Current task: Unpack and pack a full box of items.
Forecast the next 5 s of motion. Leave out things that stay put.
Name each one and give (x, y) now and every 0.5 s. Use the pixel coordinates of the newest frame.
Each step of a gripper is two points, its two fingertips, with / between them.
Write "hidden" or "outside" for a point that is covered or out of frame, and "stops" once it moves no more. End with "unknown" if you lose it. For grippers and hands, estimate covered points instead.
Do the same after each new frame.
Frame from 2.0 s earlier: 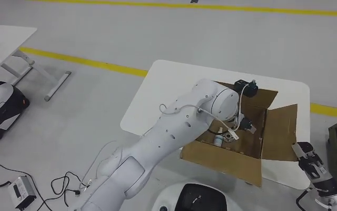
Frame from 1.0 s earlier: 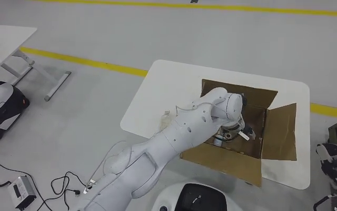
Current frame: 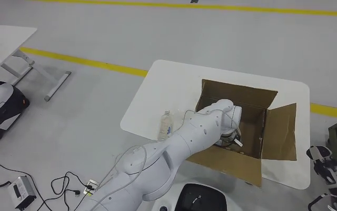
robot's left gripper: (211, 137)/(242, 145) (211, 137)/(242, 145) (211, 137)/(242, 145) (209, 132)/(239, 139) (212, 138)/(224, 140) (210, 138)/(225, 142) (209, 135)/(227, 140) (208, 135)/(229, 140) (206, 137)/(227, 142) (207, 138)/(223, 142) (215, 135)/(222, 137)

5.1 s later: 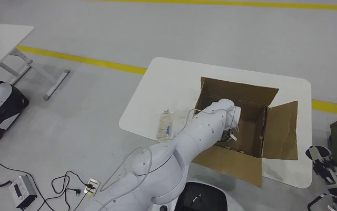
open cardboard box: (237, 128) (237, 128) (237, 128) (237, 128) (241, 130) (245, 132) (250, 133) (256, 134) (261, 136) stops
small white bottle: hidden hidden (232, 105) (232, 103) (193, 84) hidden hidden hidden hidden hidden hidden
round metal flange: hidden (228, 137) (228, 137) (228, 137) (230, 137) (234, 139) (237, 140) (241, 141) (245, 142) stops
robot's left gripper: (215, 131)/(222, 133) (233, 124)/(241, 127) (222, 110)/(230, 114) (222, 111)/(231, 115) (193, 82)/(202, 85) (164, 101)/(171, 104) (167, 111)/(174, 113) (174, 123)/(181, 127) (183, 126)/(189, 129) (176, 125)/(182, 127) (175, 128)/(182, 131)
robot's right gripper: (309, 146)/(310, 146) (301, 152)/(316, 147) (287, 152)/(304, 147) (288, 144)/(288, 143) (293, 144)/(294, 144) (299, 143)/(299, 143) (303, 144)/(303, 144) (314, 146)/(314, 146) (321, 147)/(321, 147) (323, 148)/(324, 148) (320, 147)/(321, 147)

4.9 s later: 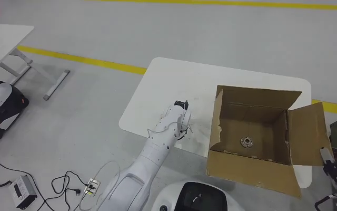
robot's left gripper: (176, 128)/(182, 130) (169, 124)/(190, 132) (171, 108)/(198, 117) (169, 102)/(198, 111) stops
robot's right gripper: (321, 147)/(321, 147) (320, 146)/(325, 146) (336, 147)/outside (284, 135)/(296, 131) (288, 129)/(288, 129) (273, 126)/(274, 126) (271, 124)/(271, 124) (247, 131)/(247, 131) (247, 133)/(249, 131) (245, 145)/(255, 135) (243, 146)/(252, 135)

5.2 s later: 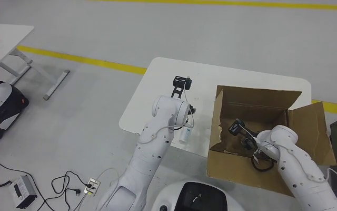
round metal flange: (246, 142) (246, 142) (246, 142) (246, 135) hidden (287, 115) (288, 117) (297, 122) (317, 127) (315, 148) (314, 168)
robot's right gripper: (242, 146)/(252, 135) (242, 145)/(250, 136) (242, 145)/(248, 138) (242, 138)/(246, 134) (262, 118)/(268, 114) (283, 118)/(291, 114) (283, 119)/(291, 116) (290, 124)/(298, 121) (323, 124)/(333, 121) outside (314, 159)/(322, 158)

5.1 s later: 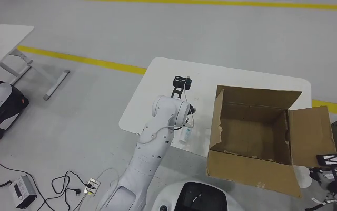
round metal flange: (314, 172) (299, 170) stops
robot's left gripper: (168, 102)/(197, 111) (168, 102)/(197, 111) (168, 102)/(197, 111) (168, 102)/(197, 111) (168, 102)/(197, 111) (162, 109)/(190, 119) (158, 122)/(184, 125) stops
robot's right gripper: (307, 160)/(314, 160) (298, 165)/(304, 164) (294, 167)/(304, 166) (293, 161)/(316, 158) outside outside outside outside (312, 144)/outside (299, 143)/outside (296, 145)/(327, 146)

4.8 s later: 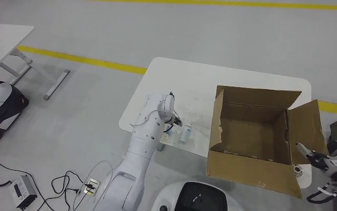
open cardboard box: (263, 136) (261, 135) (259, 129) (257, 122) stops
clear plastic water bottle: (165, 126) (165, 126) (165, 126) (165, 126) (165, 126) (165, 126) (164, 126) (166, 115) (181, 103) (200, 91) (215, 81)
robot's left gripper: (158, 122)/(184, 125) (158, 122)/(184, 125) (158, 122)/(184, 125) (158, 122)/(184, 125) (157, 124)/(183, 127) (153, 124)/(178, 125) (152, 127)/(174, 128) (159, 124)/(171, 124) (178, 88)/(193, 88) (184, 85)/(199, 86) (220, 90)/(237, 95)
robot's right gripper: (294, 145)/(331, 145) (304, 140)/(310, 140) (306, 129)/(306, 129) (303, 130)/(304, 130) (299, 126)/(302, 130) (322, 120)/outside (327, 119)/outside (326, 119)/outside (328, 118)/outside (334, 122)/(335, 122) outside

